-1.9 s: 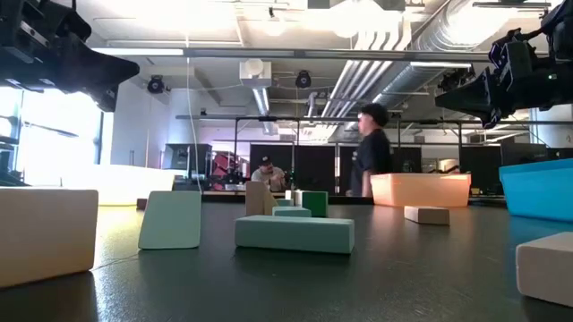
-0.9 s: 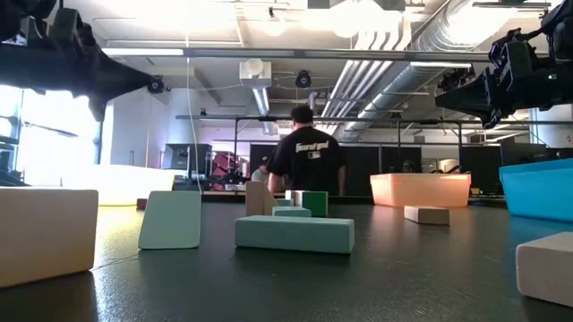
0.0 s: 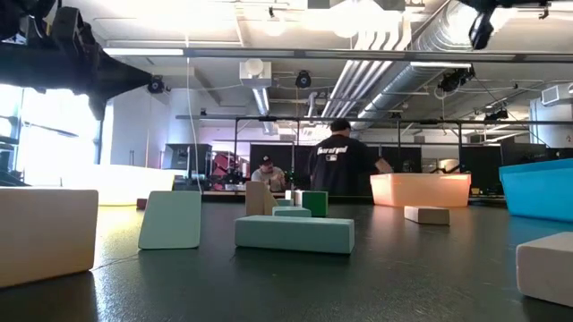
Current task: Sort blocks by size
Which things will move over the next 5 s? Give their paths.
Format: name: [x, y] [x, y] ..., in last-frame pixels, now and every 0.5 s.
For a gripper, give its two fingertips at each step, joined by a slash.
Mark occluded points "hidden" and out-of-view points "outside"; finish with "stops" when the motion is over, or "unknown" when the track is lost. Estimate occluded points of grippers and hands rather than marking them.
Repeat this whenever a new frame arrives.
flat beige block: [427, 215] [427, 215] [427, 215] [427, 215] [427, 215] [441, 213] hidden hidden hidden hidden hidden
left gripper: [150, 80]/[150, 76] [139, 85]/[145, 64] [128, 90]/[140, 52] [116, 95]/[135, 39] [116, 95]/[135, 39] [116, 98]/[135, 41] [115, 101]/[135, 41] [111, 106]/[135, 40] [106, 113]/[137, 40] [102, 115]/[140, 41] [106, 105]/[149, 47]
right gripper: outside outside outside [394, 182]/[428, 186] [403, 221]/[445, 216] [413, 219]/[433, 215] [505, 179]/[519, 177] [565, 159]/[571, 157] [552, 138]/[569, 138] [497, 104]/[526, 109] [441, 94]/[467, 105]

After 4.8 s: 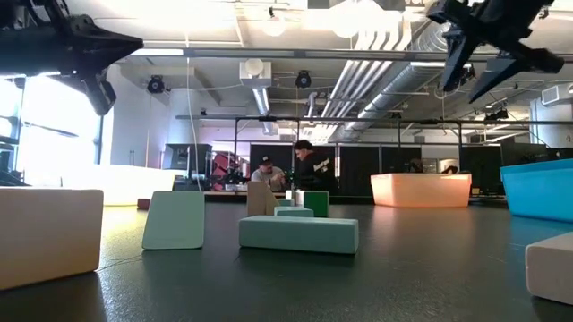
small blue-grey block: hidden hidden hidden hidden hidden hidden [154, 100] [139, 104] hidden hidden hidden
left gripper: [103, 114]/[142, 43] [112, 95]/[156, 54] [128, 116]/[134, 90] [93, 157]/[116, 142] [59, 198]/[97, 194] [94, 164]/[123, 162] [147, 113]/[160, 109] [136, 112]/[148, 110] [117, 138]/[130, 139] [114, 145]/[129, 146] [161, 104]/[175, 93]
right gripper: [444, 91]/[470, 101] [437, 97]/[464, 109] [436, 97]/[463, 110] [435, 97]/[462, 110] [434, 97]/[461, 110] [434, 97]/[460, 110] [433, 97]/[459, 109] [433, 97]/[459, 109] [433, 97]/[459, 109] [428, 95]/[452, 108] [389, 95]/[408, 109]

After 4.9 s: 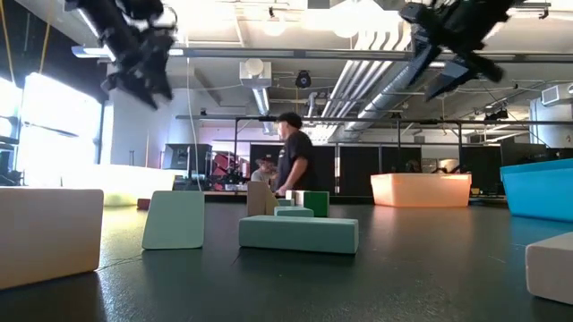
small pale pink block: [301, 199] [301, 199] [301, 199] [303, 198] [317, 181] [343, 139] [379, 132] [407, 167] hidden hidden hidden
left gripper: [157, 109]/[171, 99] [181, 84]/[193, 70] [185, 88]/[196, 76] [189, 89]/[199, 79] [192, 87]/[201, 76] stops
right gripper: [406, 87]/[424, 101] [322, 128]/[340, 142] [304, 173]/[323, 179] [296, 201]/[312, 201] [314, 186]/[323, 186] [345, 145]/[353, 145] [379, 138]/[386, 138] [411, 170]/[419, 170] [415, 173]/[425, 166] [360, 132]/[375, 130] [301, 155]/[324, 162]

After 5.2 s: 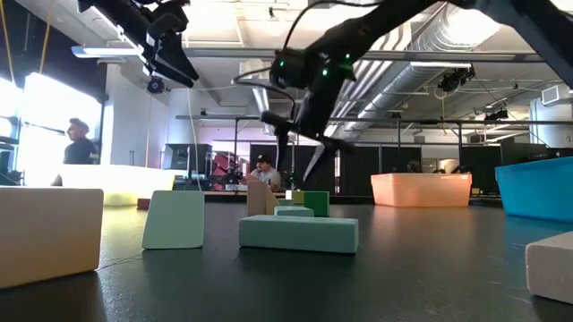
light teal block: [285, 205] [285, 205] [295, 201] [358, 166] [451, 113] [553, 117] [566, 147] [570, 157] hidden hidden hidden
right gripper: [278, 172]/[304, 182] [278, 194]/[305, 200] [292, 202]/[313, 204] [358, 170]/[375, 172] [453, 117]/[468, 119] [562, 118]/[571, 120] [571, 140]/[571, 142] [571, 150]/[571, 154] [533, 149]/[547, 154] [494, 148]/[520, 155] [458, 140]/[488, 150]

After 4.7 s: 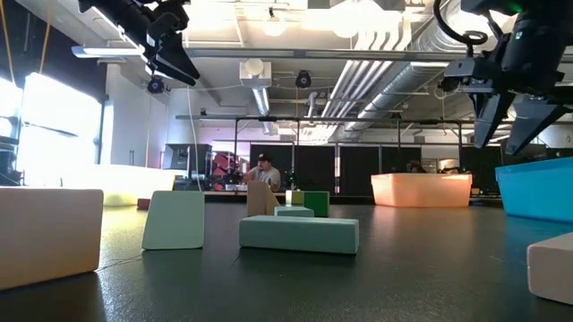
left gripper: [194, 84]/[200, 77] [194, 84]/[200, 77] [194, 84]/[200, 77] [194, 84]/[200, 77] [196, 83]/[201, 75] [195, 84]/[203, 73] [195, 84]/[205, 71] stops
right gripper: [478, 148]/[509, 155] [444, 134]/[473, 146] [405, 112]/[426, 130] [390, 104]/[403, 120] [401, 92]/[414, 116] [442, 109]/[450, 117] [469, 123]/[474, 118] outside outside outside outside

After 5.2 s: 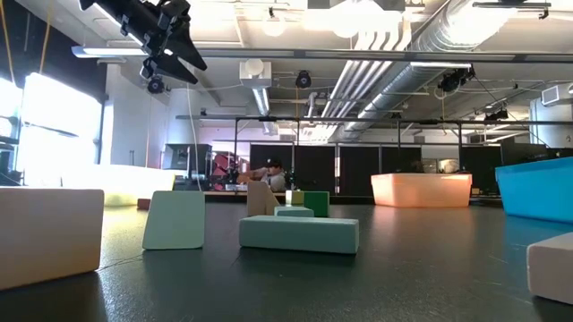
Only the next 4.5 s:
left gripper: [197, 82]/[207, 68] [197, 82]/[207, 68] [197, 82]/[207, 68] [197, 82]/[207, 68] [197, 82]/[207, 68] [194, 65]/[216, 48] [191, 38]/[229, 19] outside outside outside

